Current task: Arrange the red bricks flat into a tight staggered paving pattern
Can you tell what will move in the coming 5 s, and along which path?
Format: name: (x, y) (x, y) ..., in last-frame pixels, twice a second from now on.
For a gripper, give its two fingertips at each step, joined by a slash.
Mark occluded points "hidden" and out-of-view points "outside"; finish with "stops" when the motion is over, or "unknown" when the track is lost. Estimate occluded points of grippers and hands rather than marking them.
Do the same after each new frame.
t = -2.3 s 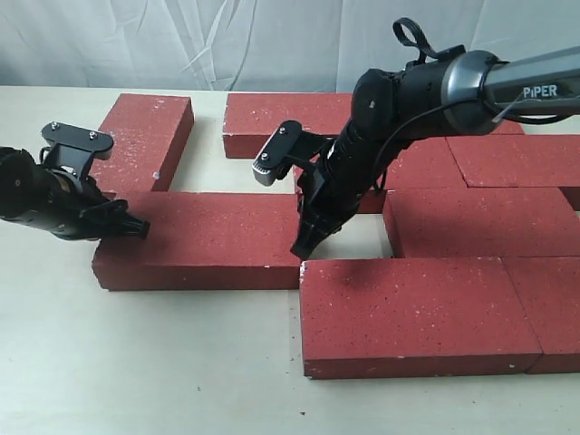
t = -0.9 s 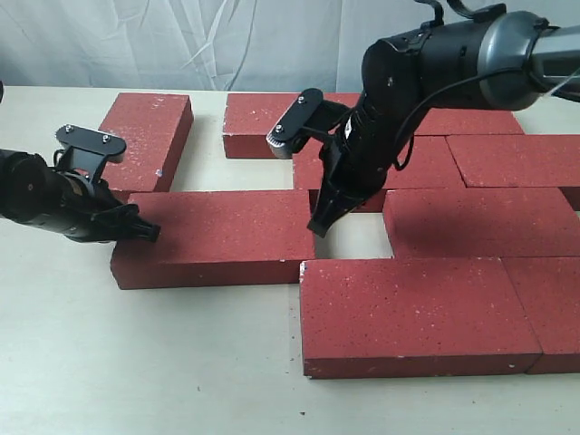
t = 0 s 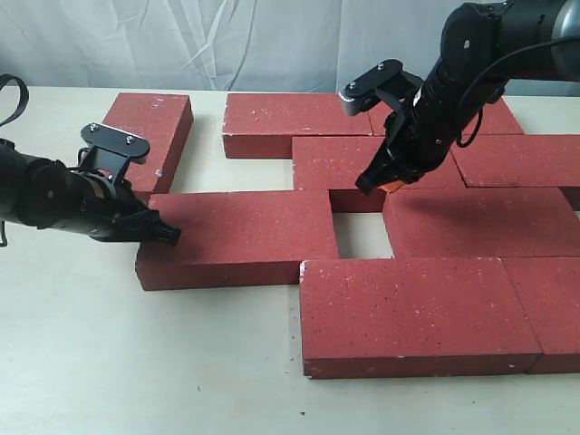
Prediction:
red brick: (239, 237) (275, 236) (302, 236) stops
red brick with white speckles: (136, 150) (136, 150) (136, 150) (136, 150) (136, 150) (136, 150) (136, 150) (136, 150) (136, 150) (134, 156) (128, 175)
robot's left gripper: (151, 226)/(152, 226) (187, 227)/(187, 227) (214, 229)/(214, 229) (221, 231)/(221, 231) (199, 225)/(199, 225) (158, 108)/(158, 108) (118, 68)/(118, 68) (147, 67)/(148, 68) (156, 73)/(156, 74) (156, 90)/(156, 90) (143, 108)/(143, 108)
robot's right gripper: (384, 188)/(384, 188) (379, 183)/(379, 183) (377, 182)/(377, 182) (377, 181)/(377, 181) (376, 179)/(376, 179) (372, 178)/(372, 178) (368, 174)/(368, 174) (366, 171)/(366, 171) stops

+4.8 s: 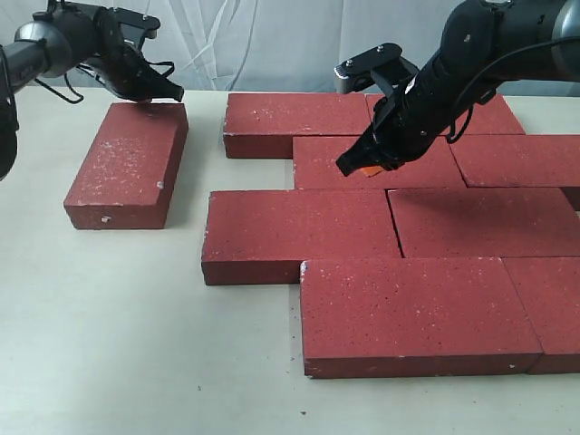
red brick with white speckles: (131, 163) (124, 193) (121, 205) (122, 210) (125, 219) (127, 227) stops
robot's left gripper: (150, 99)/(150, 99) (131, 126)/(132, 126) (128, 126)/(129, 126) (129, 97)/(129, 97) (120, 149)/(120, 149) (60, 128)/(60, 128) (46, 136)/(46, 136) (47, 141)/(47, 141) (47, 128)/(48, 128) (69, 151)/(69, 151) (84, 153)/(85, 153)
robot's right gripper: (365, 171)/(365, 171) (365, 171)/(365, 171) (329, 191)/(329, 191) (308, 204)/(308, 204) (303, 203)/(303, 203) (222, 274)/(222, 274) (182, 306)/(182, 306) (156, 308)/(156, 308) (152, 295)/(152, 295) (161, 300)/(161, 300) (160, 298)/(160, 298)

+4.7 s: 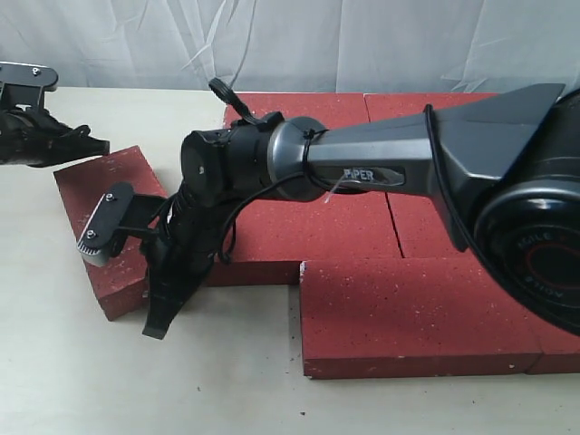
red brick with white speckles: (127, 227) (127, 226) (128, 206) (129, 187) (130, 175) stops
robot's left gripper: (76, 145)/(77, 145) (86, 155)/(86, 155) (52, 154)/(52, 154) (53, 160)/(53, 160) (35, 151)/(35, 151) (41, 160)/(41, 160) (40, 158)/(41, 158) (50, 158)/(50, 158) (49, 155)/(50, 155) stops
robot's right gripper: (160, 299)/(160, 299) (161, 295)/(161, 295) (149, 248)/(149, 248) (213, 177)/(213, 177) (187, 211)/(187, 211) (150, 213)/(150, 213) (173, 213)/(173, 213) (179, 201)/(179, 201) (185, 203)/(185, 203) (227, 166)/(227, 166) (235, 186)/(235, 186)

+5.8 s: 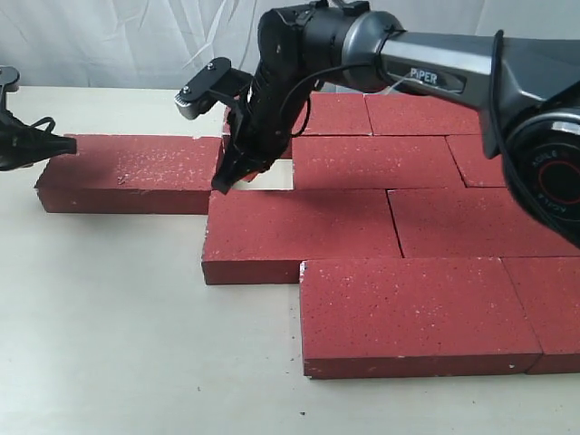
red brick with white speckles: (133, 172) (135, 172) (152, 172) (173, 172) (193, 173) (212, 173) stops
robot's left gripper: (44, 152)/(45, 152) (44, 162)/(44, 162) (61, 167)/(61, 167) (81, 166)/(81, 166) (129, 165)/(129, 165) (136, 164)/(137, 165) (125, 155)/(125, 155) (103, 157)/(103, 157) (96, 145)/(96, 145) (137, 122)/(137, 122) (87, 144)/(87, 145)
robot's right gripper: (241, 177)/(241, 177) (329, 174)/(329, 174) (335, 165)/(335, 165) (333, 163)/(333, 163) (333, 163)/(333, 163) (333, 163)/(333, 163) (333, 163)/(333, 163) (333, 163)/(333, 163) (332, 178)/(332, 178) (347, 143)/(347, 143) (521, 119)/(521, 119)

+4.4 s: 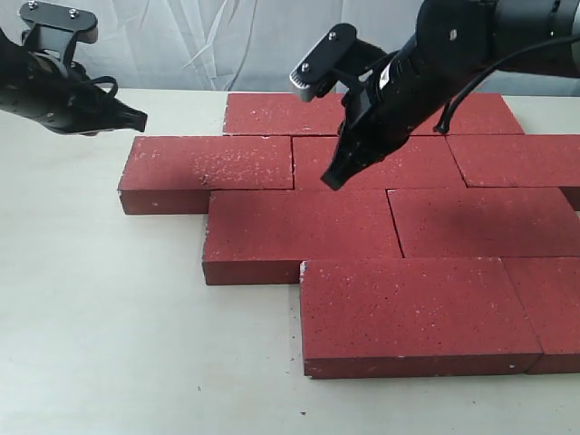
robot's left gripper: (120, 123)/(120, 123) (105, 149)/(106, 149) (54, 99)/(54, 99) (4, 94)/(5, 94) outside outside outside outside outside outside outside
robot's right gripper: (342, 155)/(342, 155) (484, 130)/(484, 130) outside outside stops

